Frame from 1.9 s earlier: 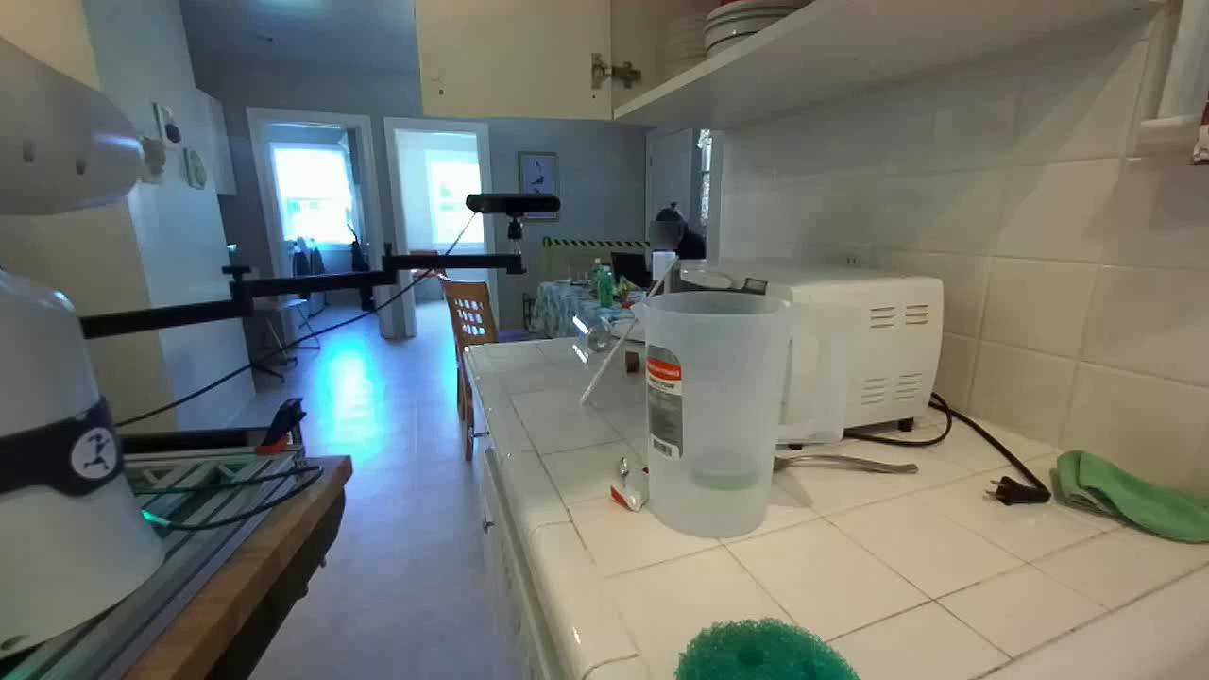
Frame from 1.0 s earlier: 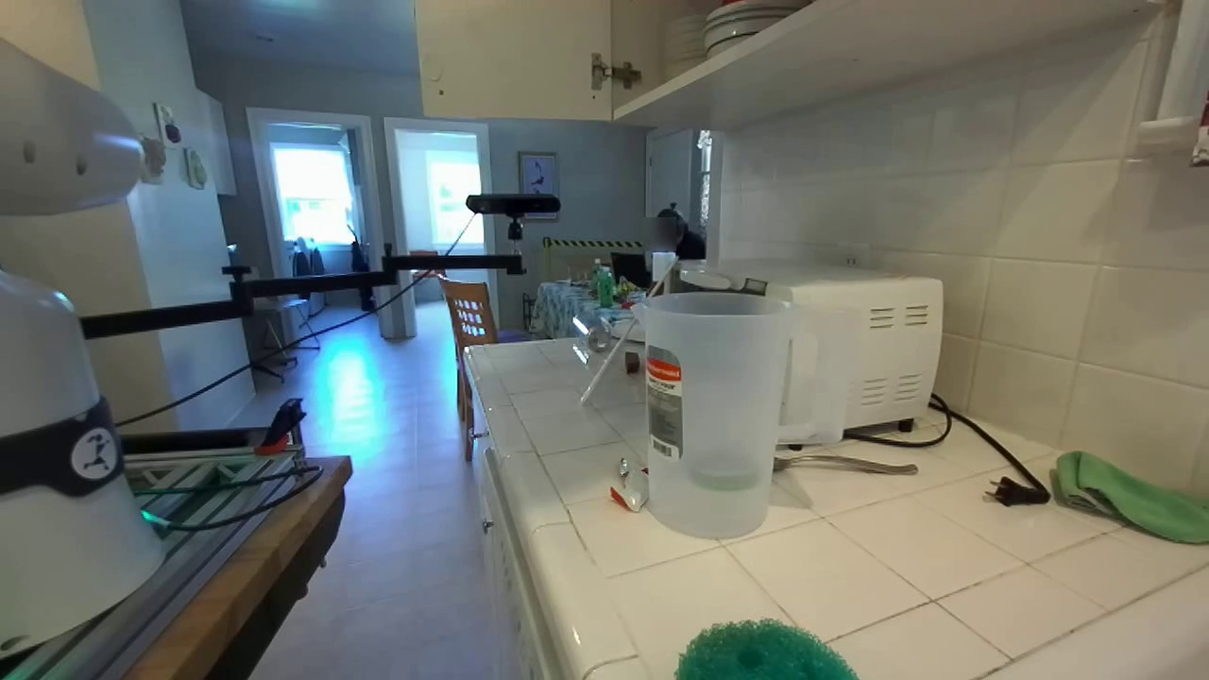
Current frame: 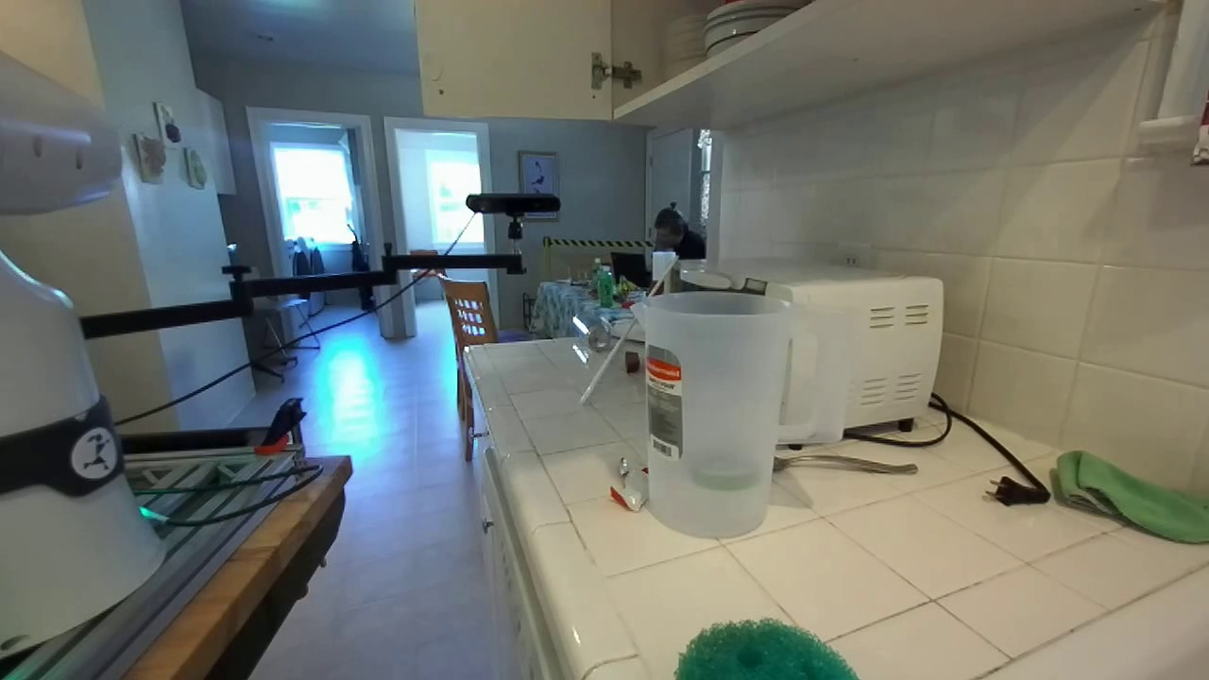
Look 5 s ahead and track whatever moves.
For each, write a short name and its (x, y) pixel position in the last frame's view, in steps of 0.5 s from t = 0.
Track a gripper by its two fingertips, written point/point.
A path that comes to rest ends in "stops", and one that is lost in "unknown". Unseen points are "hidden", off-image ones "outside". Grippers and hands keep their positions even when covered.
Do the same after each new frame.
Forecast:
gripper: outside outside/(430, 13) outside/(519, 21) outside/(522, 23) outside outside outside outside outside outside outside

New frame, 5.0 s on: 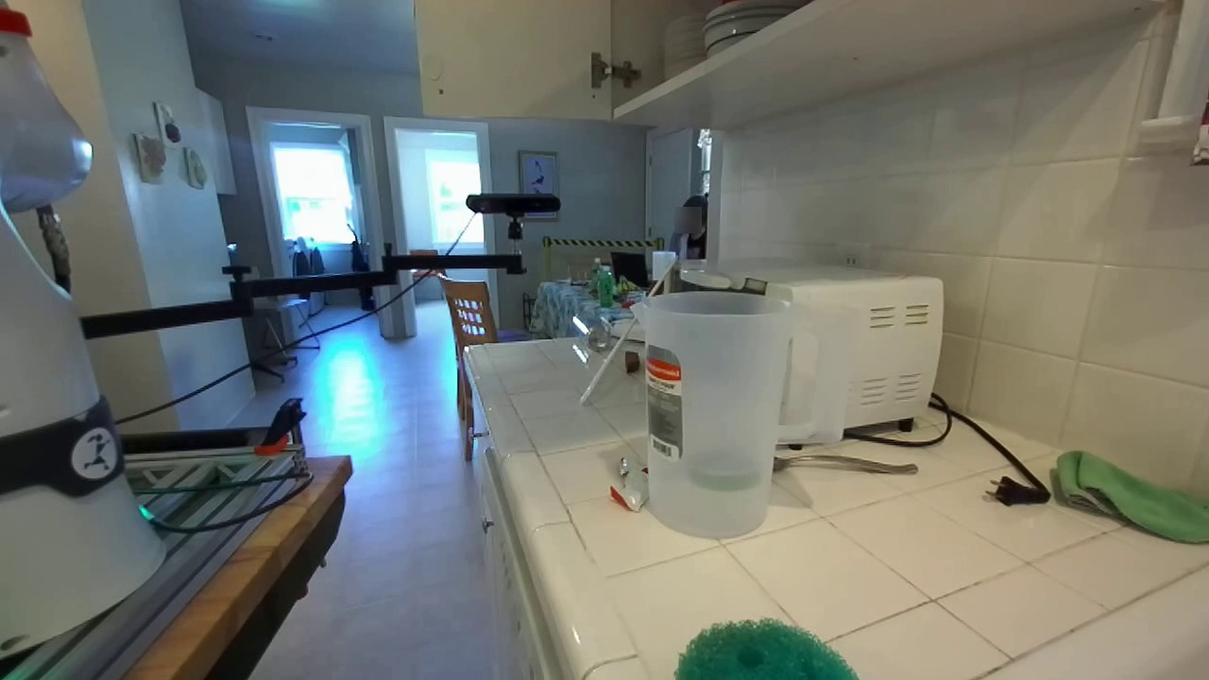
gripper: outside outside outside outside outside outside/(718, 3) outside/(731, 6) outside/(743, 4) outside outside outside

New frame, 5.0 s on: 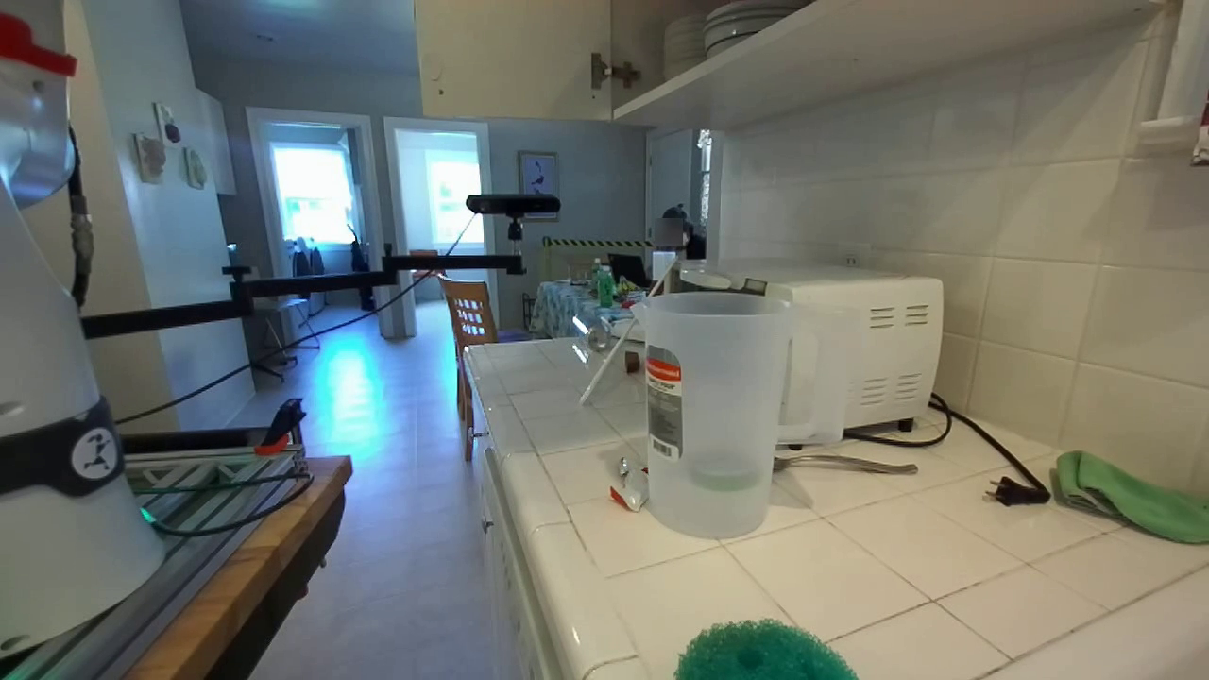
red bowl: hidden hidden hidden hidden (623, 26) (617, 53) (619, 93) (619, 119) (637, 154) (658, 190) (659, 226)
gripper: outside outside outside outside outside (612, 21)/(597, 26) (617, 63)/(603, 67) (612, 83)/(599, 86) (635, 126)/(621, 127) (652, 162)/(639, 162) (654, 198)/(642, 197)

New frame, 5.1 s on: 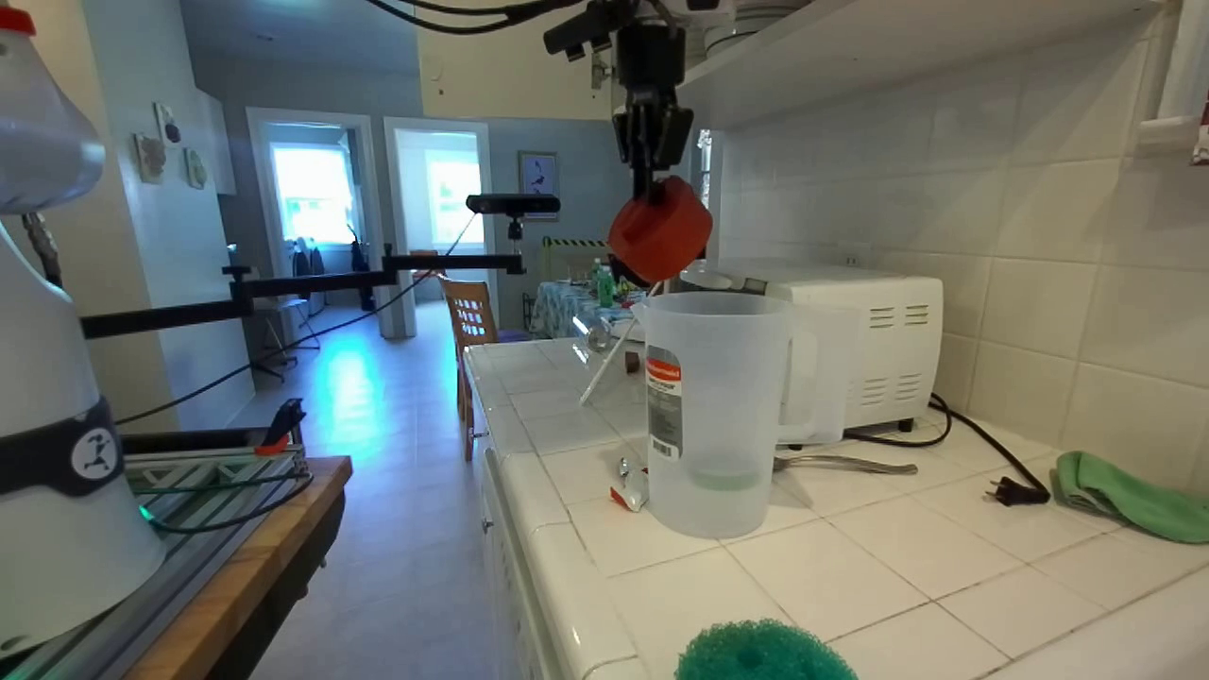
red bowl: (659, 230) (668, 255) (661, 276) (644, 298) (631, 317) (634, 337) (631, 353) (632, 361) (633, 368) (635, 375) (640, 380)
gripper: (657, 204)/(644, 202) (666, 232)/(653, 229) (659, 254)/(647, 251) (640, 277)/(629, 273) (634, 293)/(623, 289) (639, 312)/(627, 307) (636, 328)/(624, 323) (635, 339)/(623, 333) (637, 346)/(625, 341) (641, 348)/(629, 344) (647, 349)/(634, 345)

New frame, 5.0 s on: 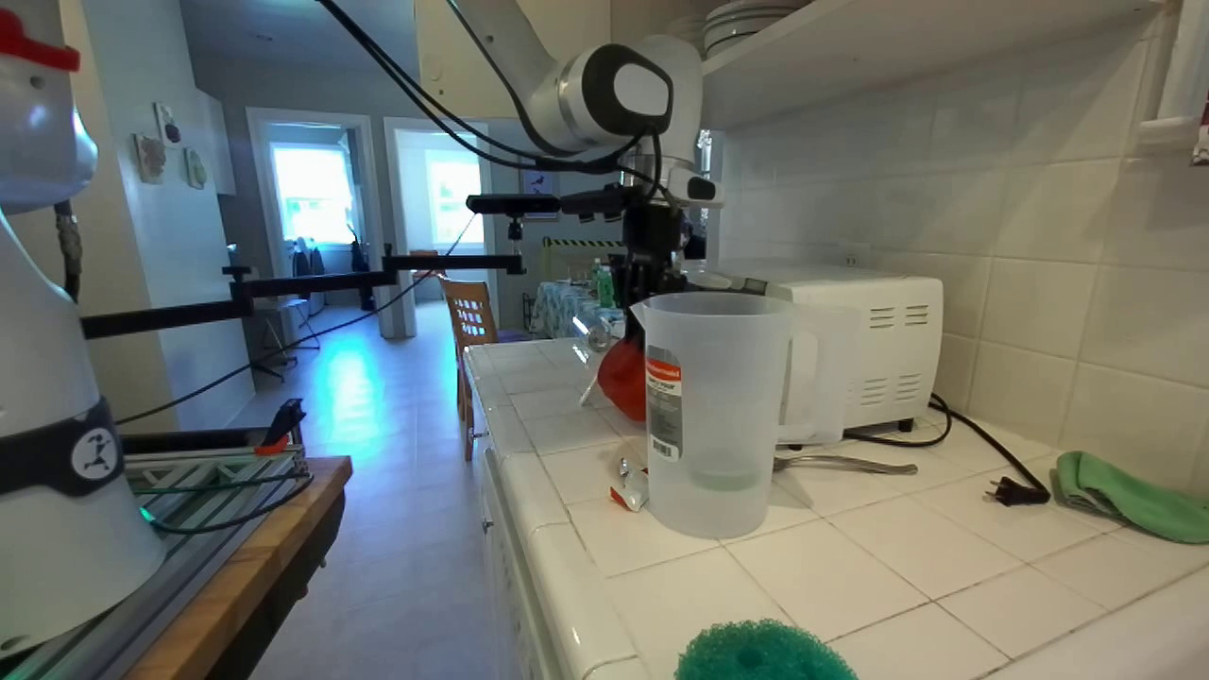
red bowl: (640, 380) (643, 383) (648, 408) stops
gripper: (647, 349)/(634, 345) (650, 353)/(636, 348) (664, 349)/(629, 339) (675, 313)/(637, 308) (671, 198)/(637, 209) (636, 103)/(604, 129) (634, 54)/(602, 87) (577, 16)/(549, 67) outside/(506, 24) outside outside

